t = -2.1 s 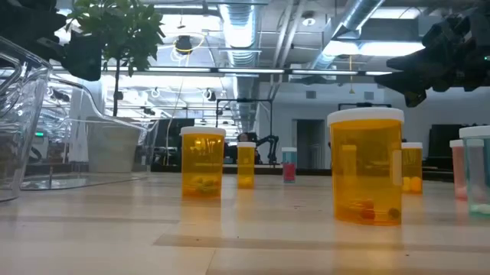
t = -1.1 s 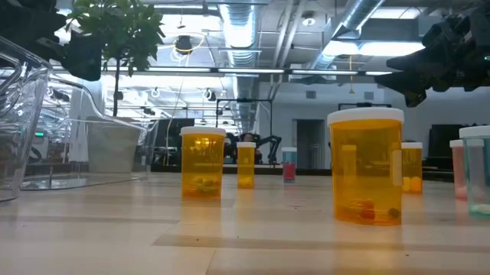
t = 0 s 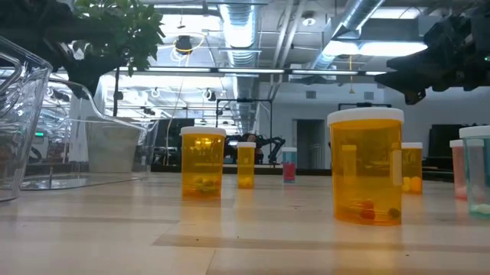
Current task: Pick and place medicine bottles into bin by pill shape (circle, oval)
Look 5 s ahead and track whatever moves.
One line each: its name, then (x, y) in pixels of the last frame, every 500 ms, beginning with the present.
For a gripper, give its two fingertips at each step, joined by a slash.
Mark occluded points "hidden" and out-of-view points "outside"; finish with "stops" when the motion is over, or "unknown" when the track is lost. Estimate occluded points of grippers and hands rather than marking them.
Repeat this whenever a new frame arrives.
robot's left gripper: (125, 63)/(112, 37) (126, 40)/(113, 11) outside outside (235, 83)/(230, 67) (226, 108)/(215, 91) (222, 122)/(207, 111) (222, 144)/(204, 139) (211, 146)/(197, 143) (221, 114)/(211, 104) outside
robot's right gripper: (387, 63)/(376, 76) (386, 56)/(377, 76) (385, 57)/(376, 76) (385, 62)/(376, 81) (386, 64)/(377, 83) (386, 64)/(377, 83) (386, 64)/(377, 83) (385, 67)/(376, 86) stops

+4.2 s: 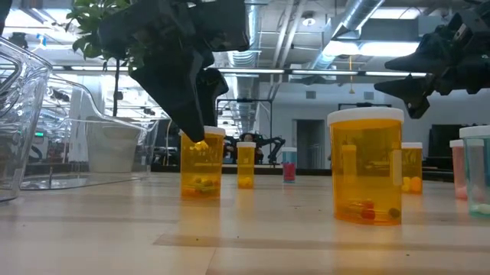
robot's left gripper: (211, 146)/(198, 142) (218, 70)/(209, 49) outside outside outside outside outside outside outside outside (203, 7)/outside

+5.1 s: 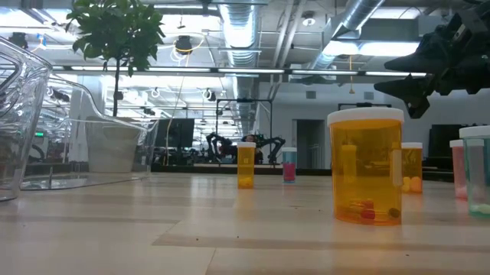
small amber pill bottle: (246, 165) (246, 165) (246, 165) (246, 165) (246, 165) (246, 165) (246, 165) (246, 165) (246, 165) (247, 164) (243, 139)
robot's left gripper: (212, 1)/outside (234, 2)/outside (257, 92)/(267, 92) (245, 126)/(248, 126) (247, 126)/(246, 125) (255, 128)/(250, 129) (254, 144)/(245, 147) (251, 149)/(244, 150) (251, 152)/(243, 153) (248, 152)/(243, 153) (256, 140)/(253, 139)

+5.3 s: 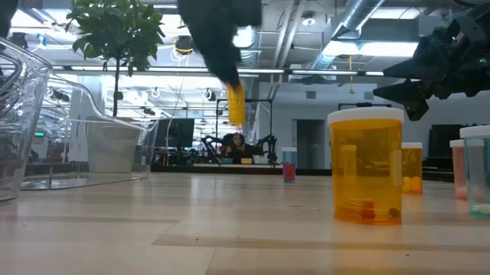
small amber pill bottle: (236, 103) (174, 102) (111, 101) (77, 147) (83, 154) (87, 156) stops
robot's left gripper: (238, 93)/(236, 87) (152, 34)/(154, 29) (101, 76)/(107, 76) (78, 135)/(84, 136) (85, 141)/(92, 142) (87, 141)/(93, 143) (87, 145)/(94, 147) (85, 144)/(97, 147) (96, 129)/(110, 131) (124, 91)/(136, 86) (217, 13)/outside

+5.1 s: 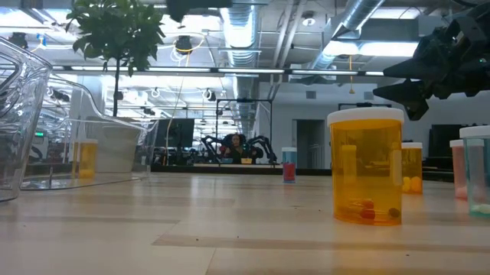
large amber pill bottle: (367, 166) (367, 166) (367, 166) (367, 166) (367, 166) (367, 166) (367, 166) (372, 147) (379, 120) hidden hidden
robot's left gripper: (234, 6)/outside (329, 26)/outside (384, 102)/(413, 88) (369, 111)/(397, 91) (365, 123)/(387, 106) (362, 156)/(381, 155) (359, 146)/(374, 141) (358, 145)/(370, 144) outside outside outside

